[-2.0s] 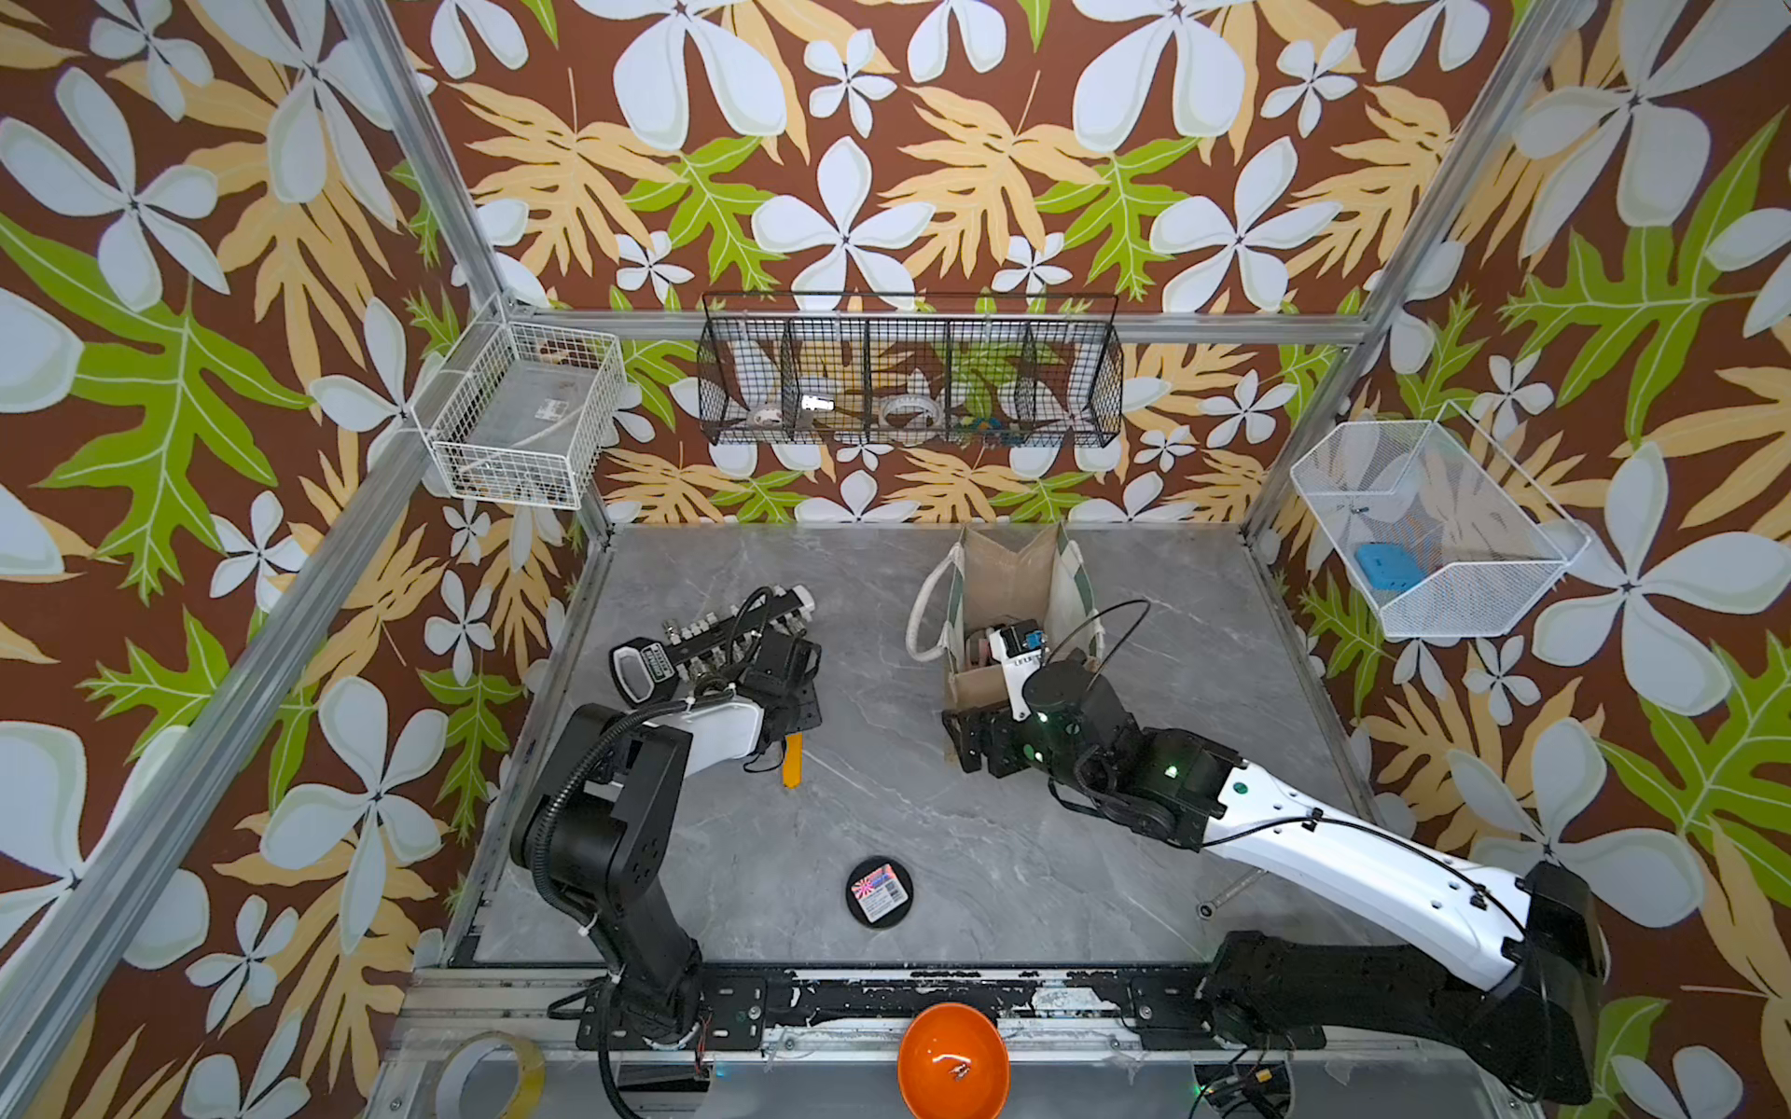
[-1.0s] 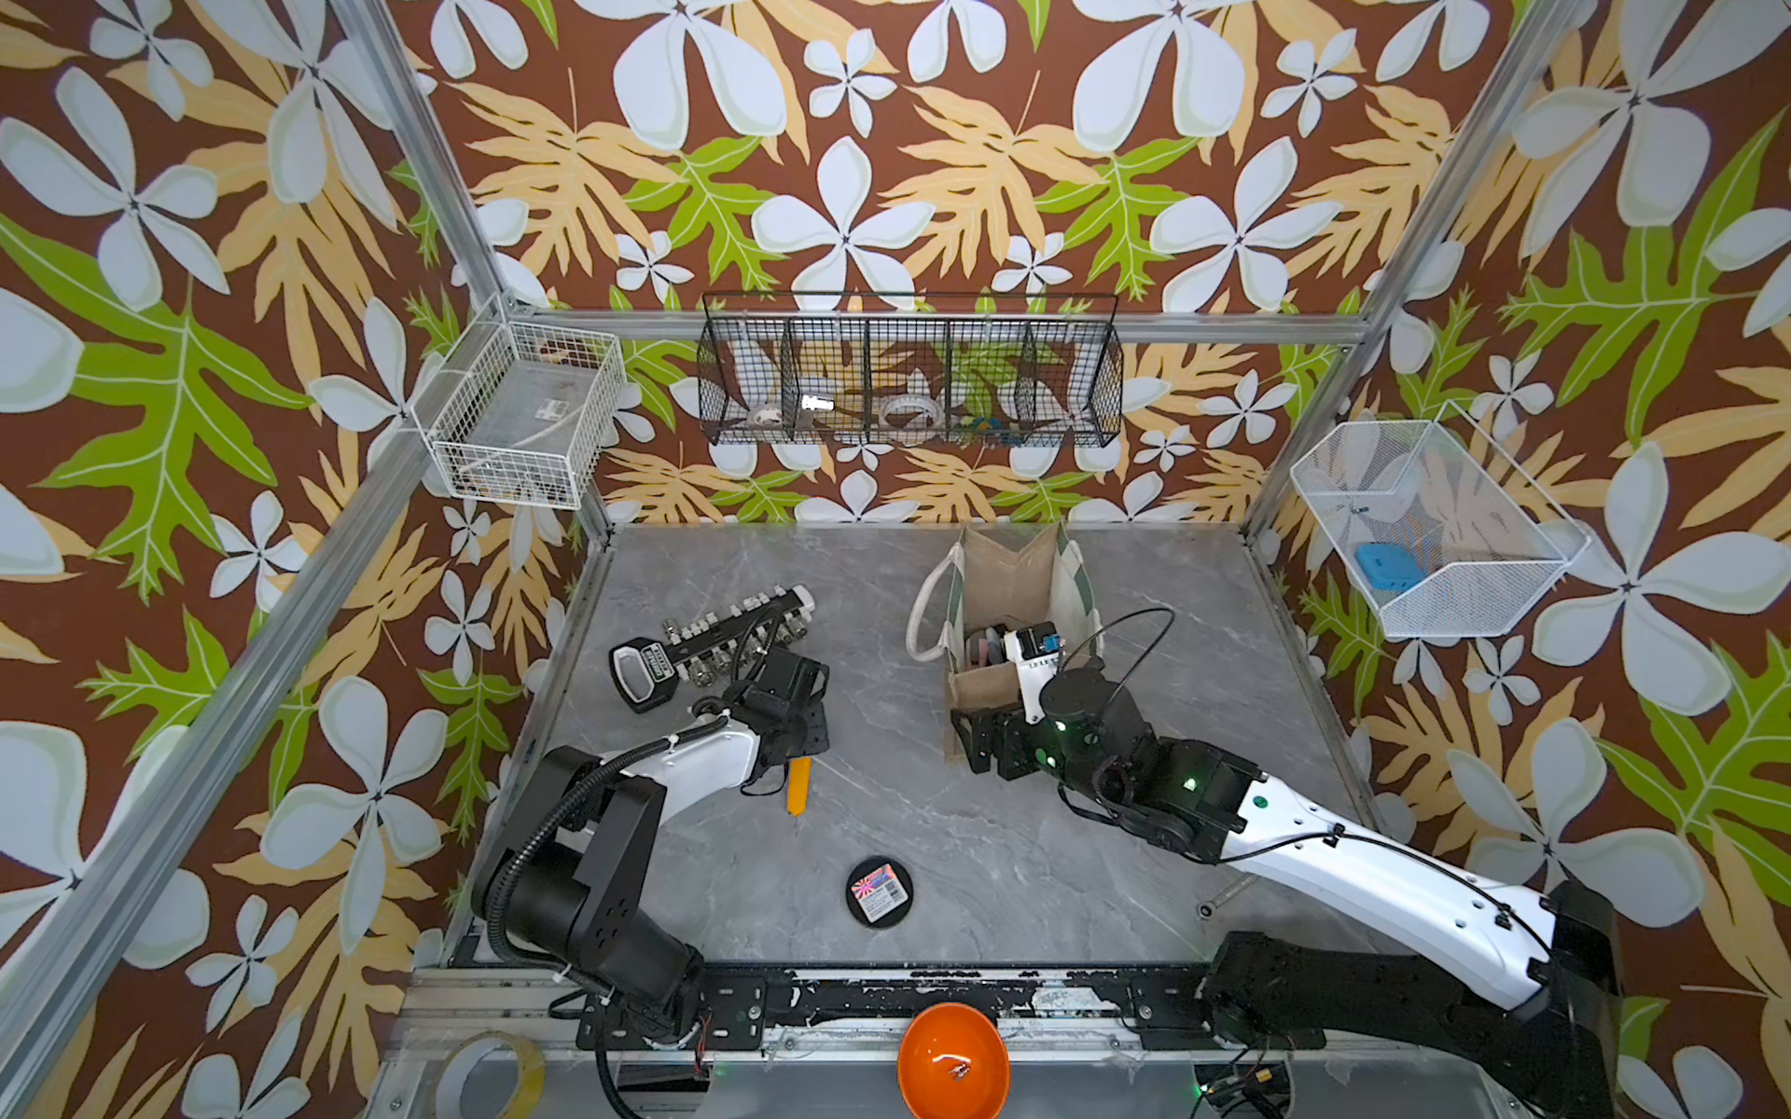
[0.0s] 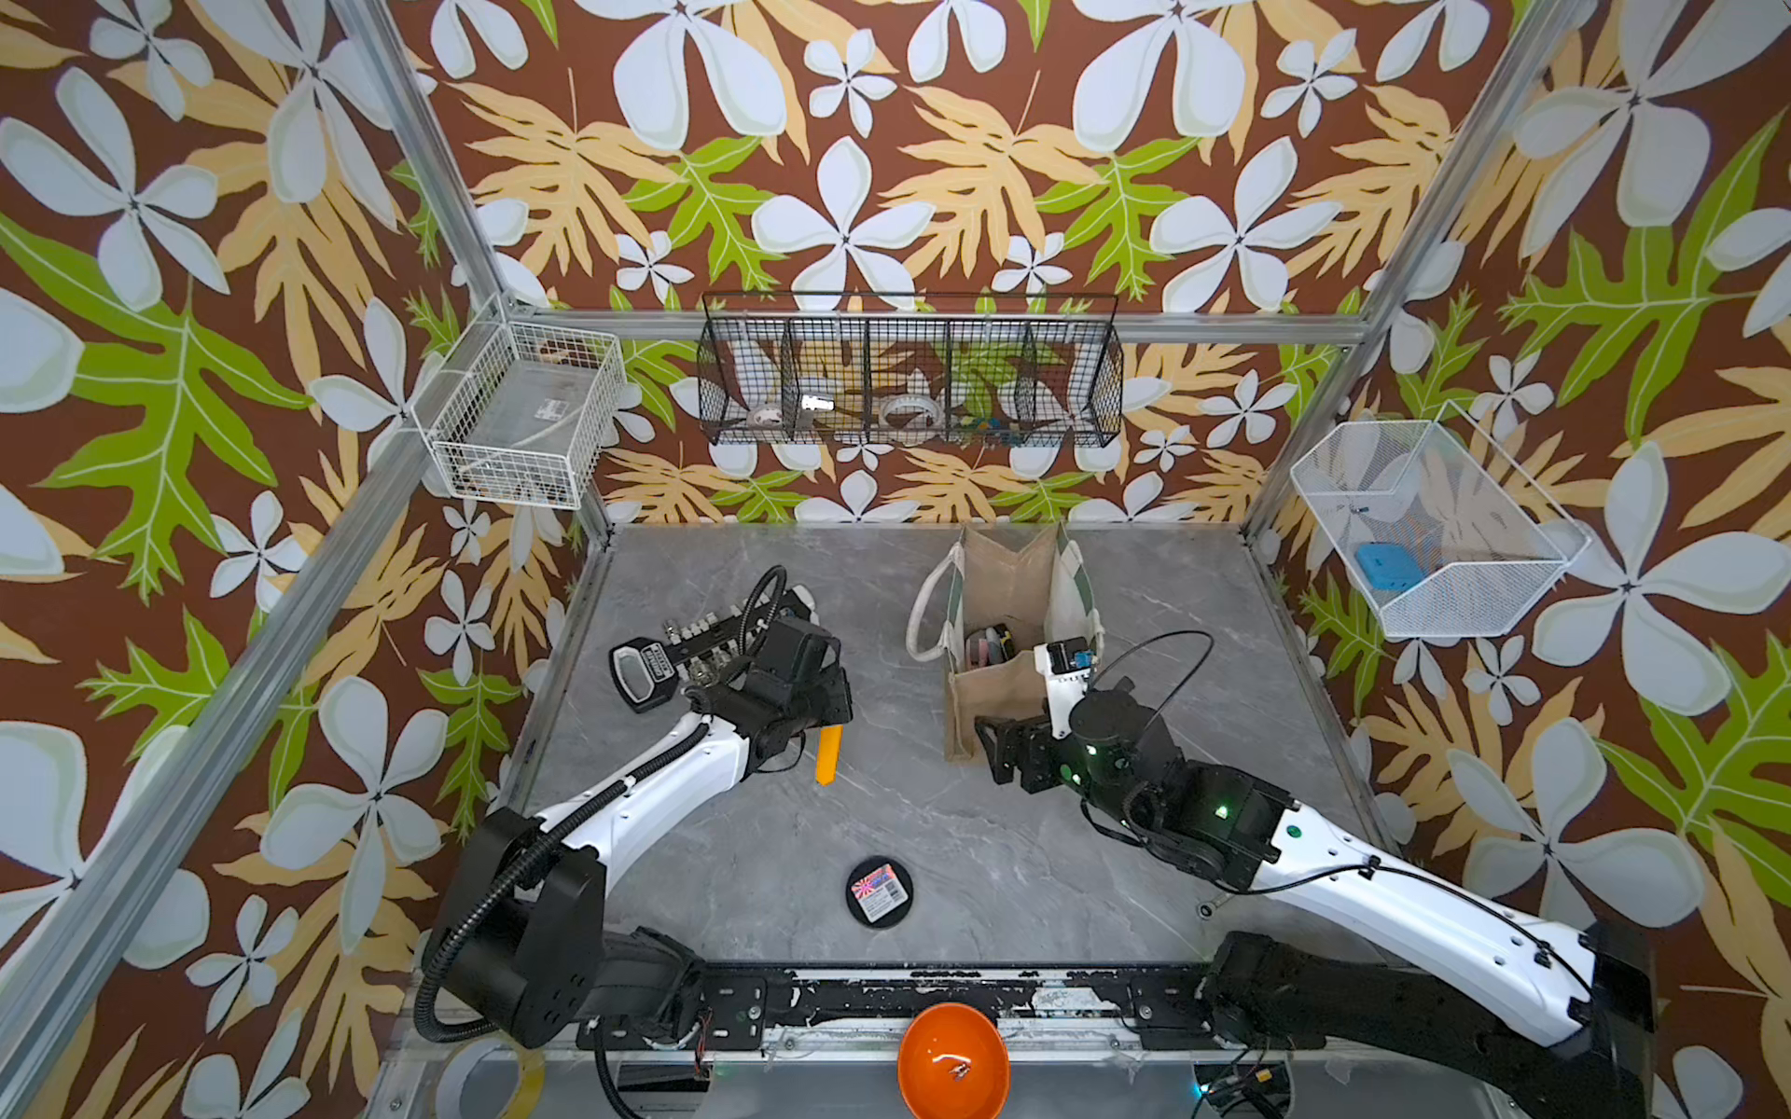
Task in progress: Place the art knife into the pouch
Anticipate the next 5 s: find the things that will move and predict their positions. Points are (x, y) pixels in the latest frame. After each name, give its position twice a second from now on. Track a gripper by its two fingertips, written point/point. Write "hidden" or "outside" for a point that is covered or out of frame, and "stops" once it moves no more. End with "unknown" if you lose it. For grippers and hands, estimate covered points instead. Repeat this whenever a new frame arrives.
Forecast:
orange utility knife: (831, 741) (876, 695) (923, 648) (970, 613) (990, 627) (988, 640) (980, 646) stops
robot's left gripper: (824, 692)/(848, 688) (878, 647)/(903, 646) (925, 581)/(951, 581) (982, 544)/(1008, 545) (993, 579)/(1019, 580) (943, 536)/(1019, 547) (811, 584)/(891, 582) (762, 652)/(831, 639) (748, 685)/(816, 673) (755, 682)/(811, 674) (749, 678)/(795, 674)
robot's right gripper: (977, 723)/(1041, 706) (1003, 706)/(1069, 697) (1016, 700)/(1084, 692) (1002, 708)/(1066, 692) (1015, 712)/(1080, 698) (1003, 703)/(1072, 690) (991, 677)/(1058, 664) (1015, 701)/(1074, 690) (1015, 730)/(1071, 721) stops

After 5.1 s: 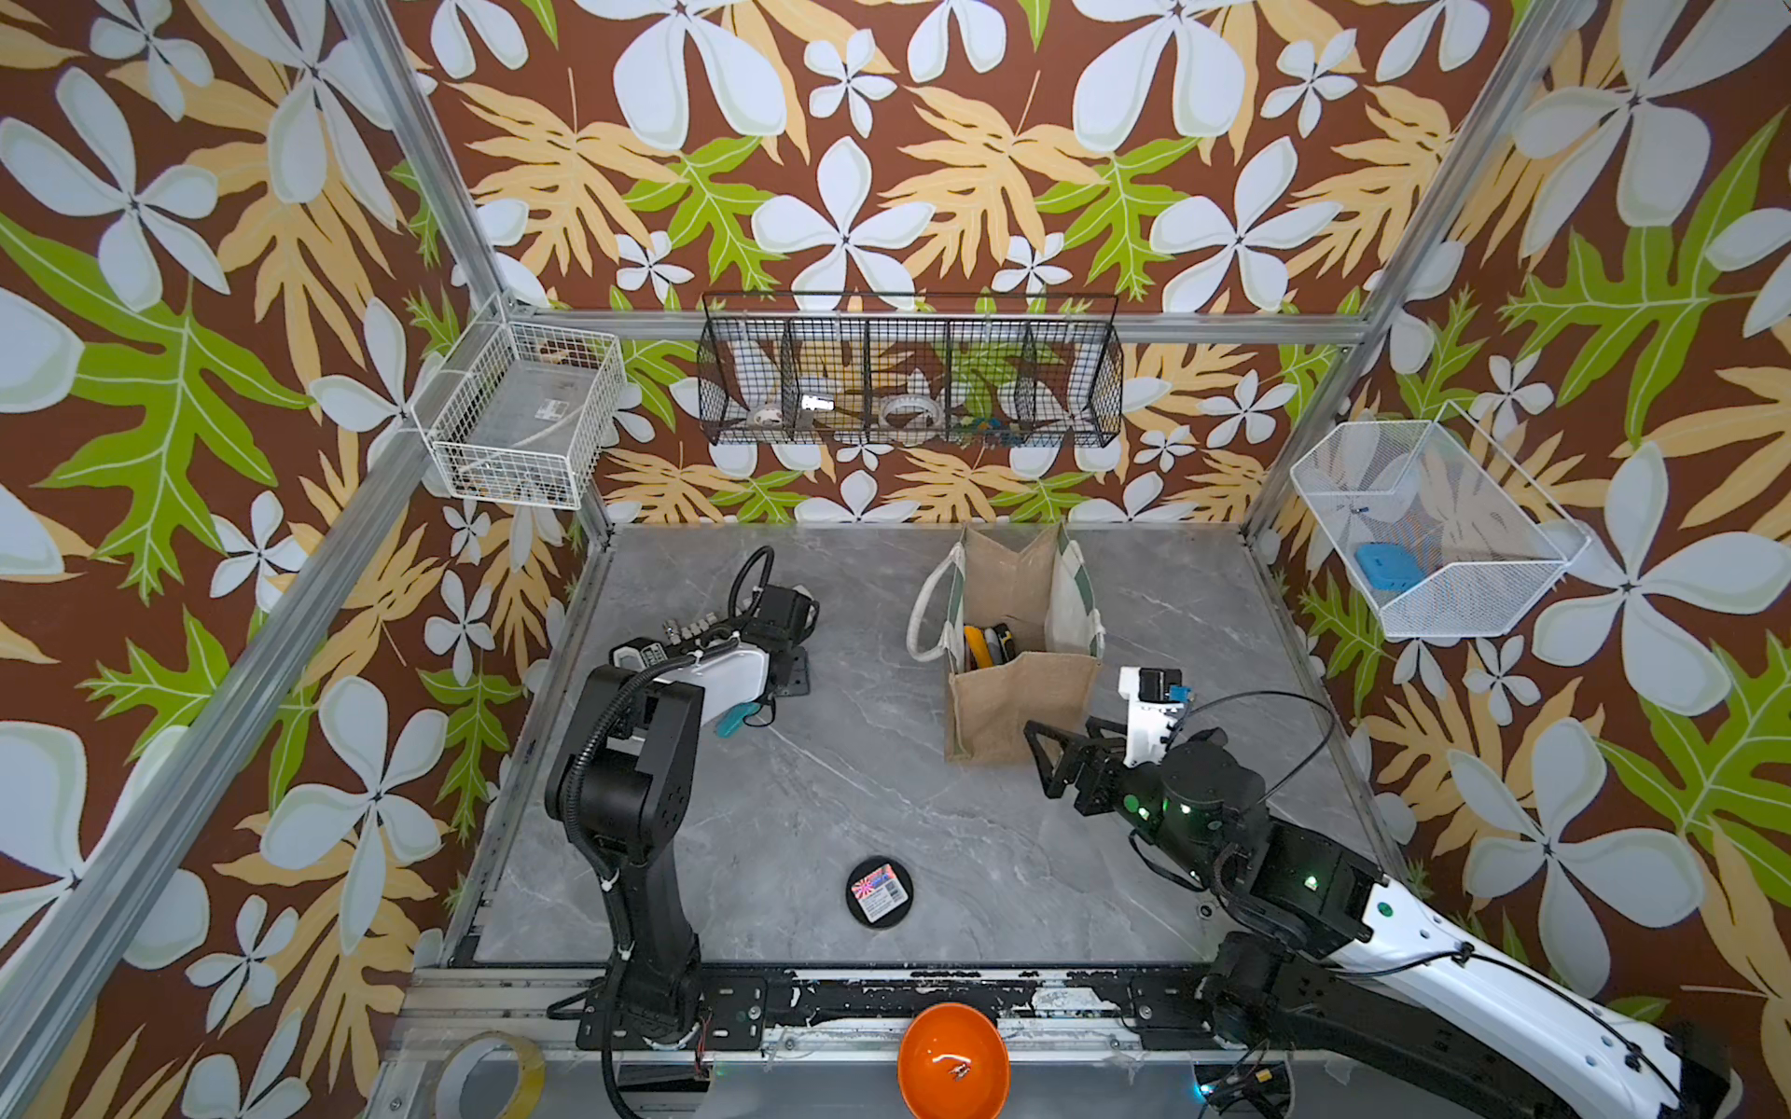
teal utility knife: (744, 713) (766, 710) (785, 711) (792, 722) (818, 704) (878, 667) (929, 657) (981, 648) (1004, 645) stops
robot's left gripper: (748, 679)/(791, 675) (766, 681)/(794, 679) (778, 681)/(799, 678) (780, 695)/(802, 690) (808, 667)/(831, 664) (883, 612)/(908, 611) (969, 574)/(995, 577) (1005, 587)/(1029, 590) (963, 564)/(1035, 577) (832, 581)/(912, 584) (653, 702)/(726, 672)
robot's right gripper: (1027, 727)/(1086, 723) (1027, 722)/(1088, 720) (1022, 721)/(1085, 718) (1018, 718)/(1081, 714) (1020, 713)/(1082, 709) (1024, 713)/(1091, 706) (1046, 696)/(1118, 691) (1070, 698)/(1147, 698) (1076, 703)/(1158, 707) (1166, 642)/(1241, 675) (1216, 709)/(1291, 754)

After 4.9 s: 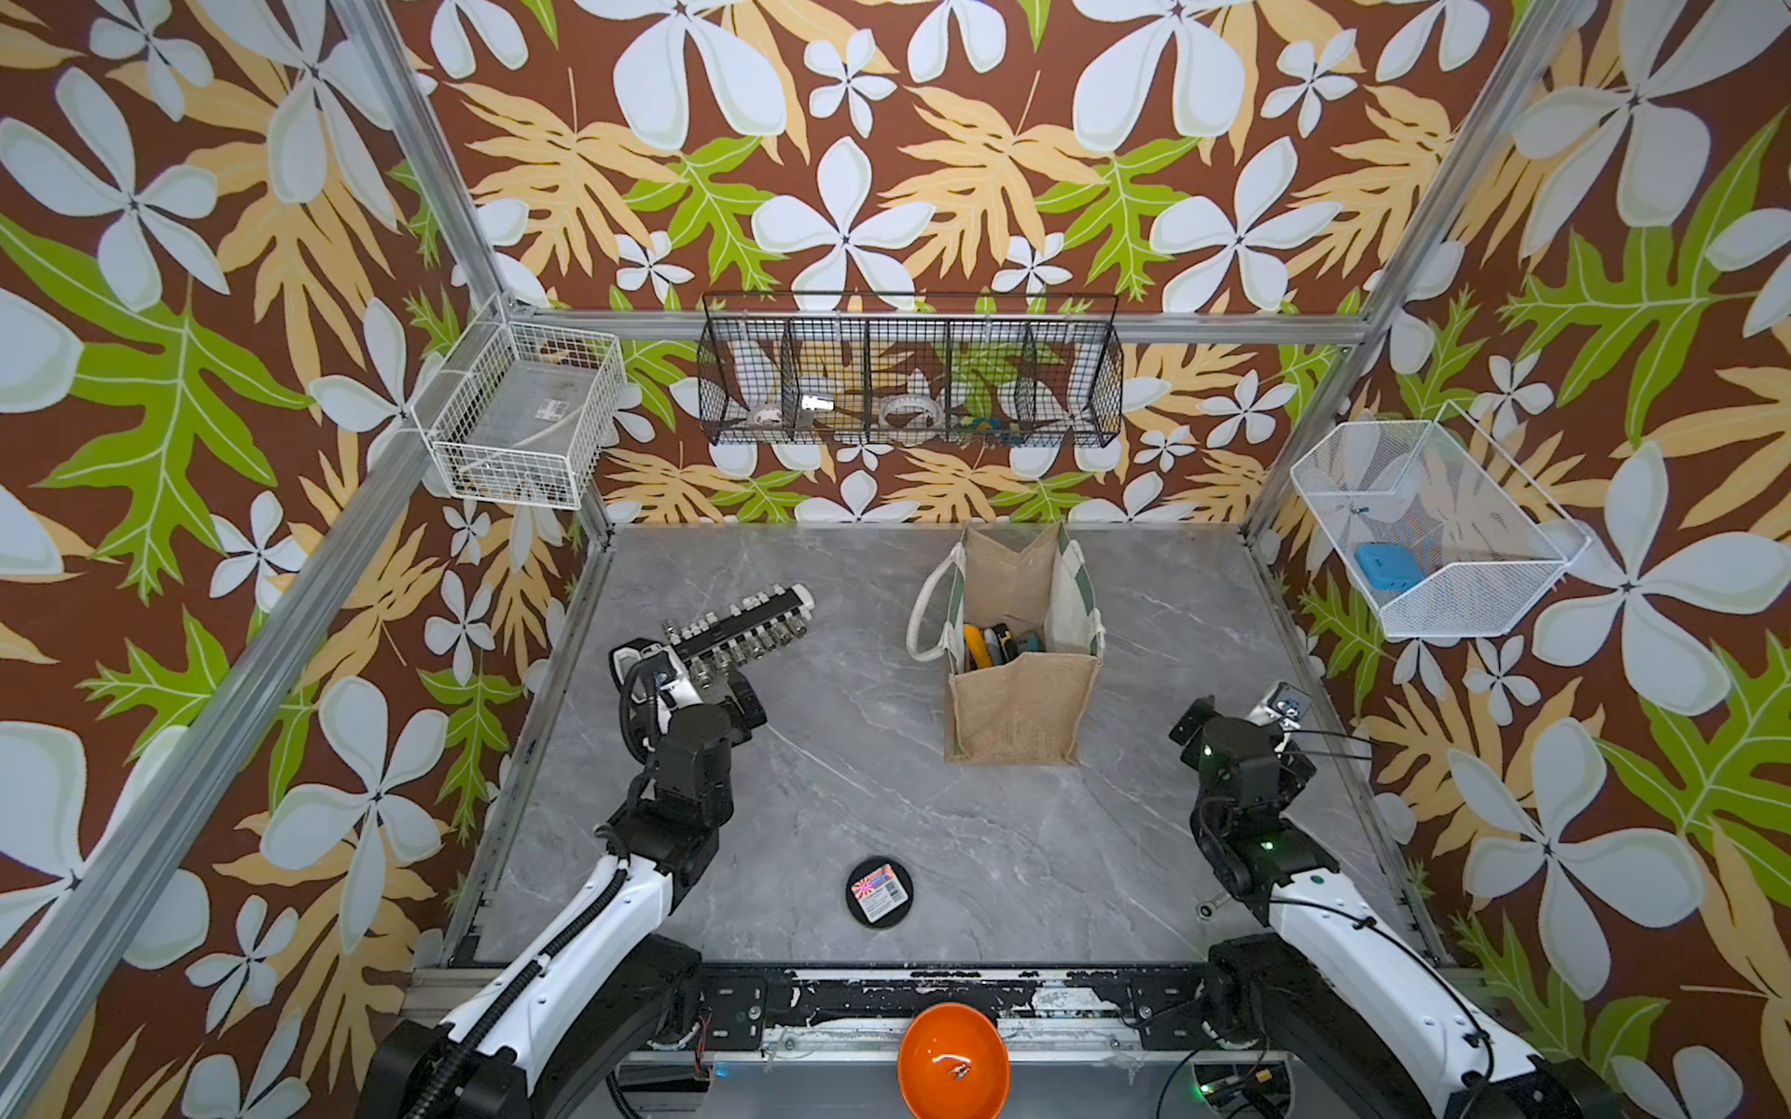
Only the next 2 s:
robot's right gripper: (1210, 700)/(1285, 743) (1231, 719)/(1305, 765) (1190, 680)/(1264, 707) (1153, 682)/(1227, 693) (1151, 682)/(1225, 691)

